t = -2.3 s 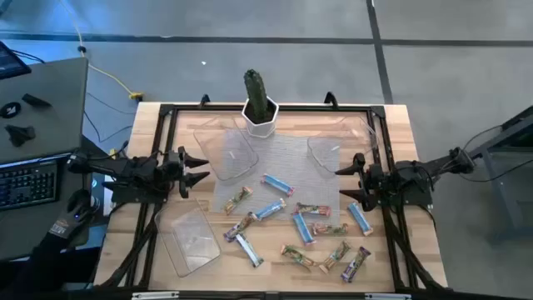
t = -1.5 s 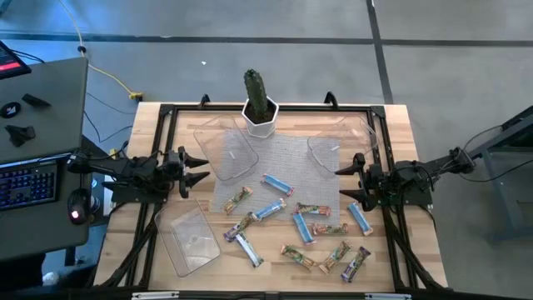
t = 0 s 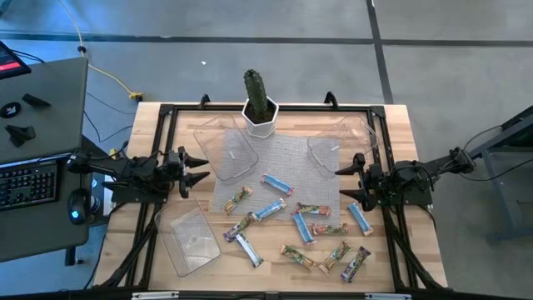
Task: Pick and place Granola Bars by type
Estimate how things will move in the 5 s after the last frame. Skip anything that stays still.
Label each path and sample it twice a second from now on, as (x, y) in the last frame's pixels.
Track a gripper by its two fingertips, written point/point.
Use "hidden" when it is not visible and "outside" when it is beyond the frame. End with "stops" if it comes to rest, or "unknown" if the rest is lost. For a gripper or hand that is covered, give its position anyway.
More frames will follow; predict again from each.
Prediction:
robot's left gripper: (208, 163)/(209, 173) (208, 163)/(209, 173) (208, 163)/(209, 173) (208, 163)/(209, 173) (208, 163)/(209, 173) (208, 163)/(209, 173) (209, 165)/(209, 175) (207, 159)/(208, 170) (205, 155)/(206, 166) (194, 135)/(198, 147) (201, 126)/(208, 138)
robot's right gripper: (339, 191)/(336, 174) (339, 191)/(336, 174) (339, 191)/(336, 174) (338, 191)/(336, 173) (338, 189)/(337, 171) (338, 183)/(339, 165) (345, 199)/(338, 182) (345, 172)/(345, 155) (361, 163)/(361, 144) (313, 170)/(318, 151) (282, 183)/(288, 167)

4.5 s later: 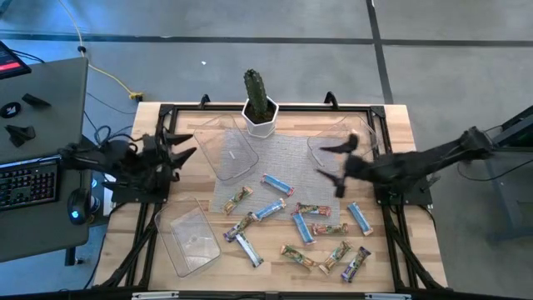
blue granola bar with pink ends: (277, 184) (277, 184) (277, 184) (277, 184) (276, 184) (280, 174) (313, 154) (333, 148) (333, 152) stops
robot's left gripper: (194, 135)/(198, 147) (201, 126)/(208, 138) (203, 128)/(210, 140) stops
robot's right gripper: (313, 170)/(318, 151) (282, 183)/(288, 167) (275, 190)/(281, 176) (277, 190)/(283, 178) (277, 189)/(279, 184) (273, 180)/(275, 175) (321, 151)/(325, 147) (334, 157)/(339, 153) (328, 150)/(332, 145) (314, 149)/(316, 143) (306, 151)/(307, 143)

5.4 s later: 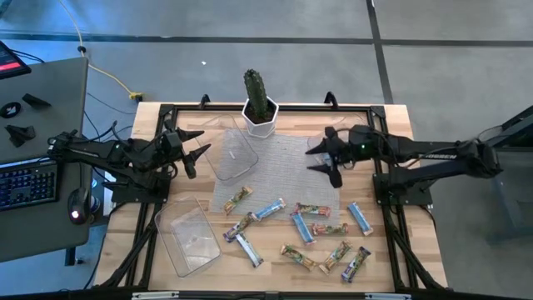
green and red granola bar: (313, 209) (313, 209) (313, 209) (312, 210) (311, 210) (315, 184) hidden hidden (344, 144) stops
robot's right gripper: (306, 169)/(305, 156) (321, 211)/(319, 199) (320, 217)/(319, 205) (321, 218)/(320, 207) (319, 216)/(319, 211) (325, 189)/(326, 184) (348, 151)/(350, 145) (350, 151)/(352, 146) (350, 151)/(353, 147) (348, 149)/(351, 142) (348, 147)/(353, 137)

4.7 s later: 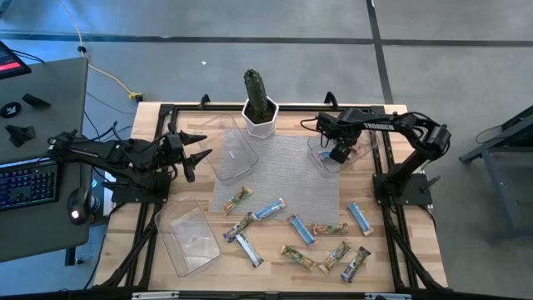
robot's right gripper: (348, 148)/(353, 139) (334, 151)/(338, 142) (332, 192)/(333, 179) (339, 226)/(338, 213) (340, 232)/(339, 219) (336, 237)/(336, 224) (338, 235)/(337, 225) (335, 233)/(335, 228) (339, 178)/(340, 172) (344, 145)/(347, 141) (334, 156)/(336, 152)

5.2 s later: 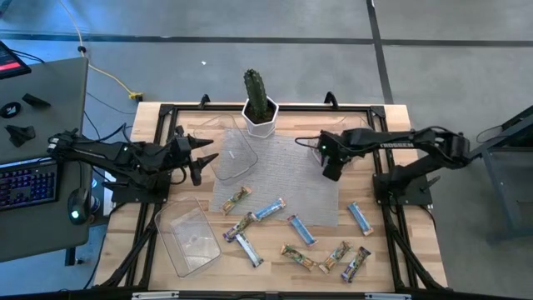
blue granola bar with pink ends: (303, 230) (303, 230) (303, 230) (303, 230) (303, 230) (303, 230) (303, 230) (313, 211) (328, 178) (344, 144) hidden
robot's right gripper: (332, 162)/(334, 158) (330, 167)/(332, 161) (334, 158)/(337, 150) (308, 188)/(310, 178) (302, 229)/(303, 217) (303, 240)/(306, 229) (306, 239)/(309, 228) (310, 236)/(311, 232) (332, 179)/(334, 174) (349, 152)/(353, 148) (343, 160)/(346, 156)

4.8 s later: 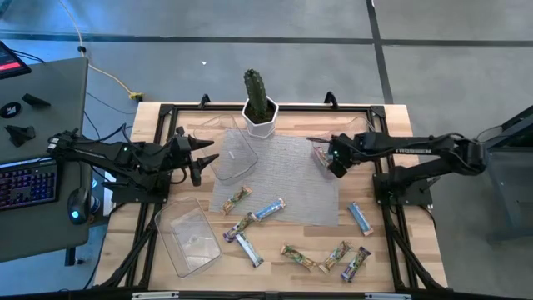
robot's left gripper: (214, 142)/(219, 154) (214, 142)/(219, 154) (215, 143)/(219, 154) (227, 156)/(230, 168) (257, 182)/(260, 194) (265, 200)/(268, 211) (264, 204)/(268, 214) (264, 205)/(267, 214) (264, 204)/(265, 209) (238, 137)/(240, 142) (220, 131)/(223, 134)
robot's right gripper: (344, 158)/(347, 154) (341, 159)/(344, 155) (336, 157)/(342, 151) (319, 129)/(324, 123) (308, 123)/(312, 116) (309, 127)/(313, 120) (311, 129)/(315, 122) (311, 129)/(315, 122) (311, 129)/(315, 122) (314, 132)/(318, 125) (314, 132)/(319, 125)

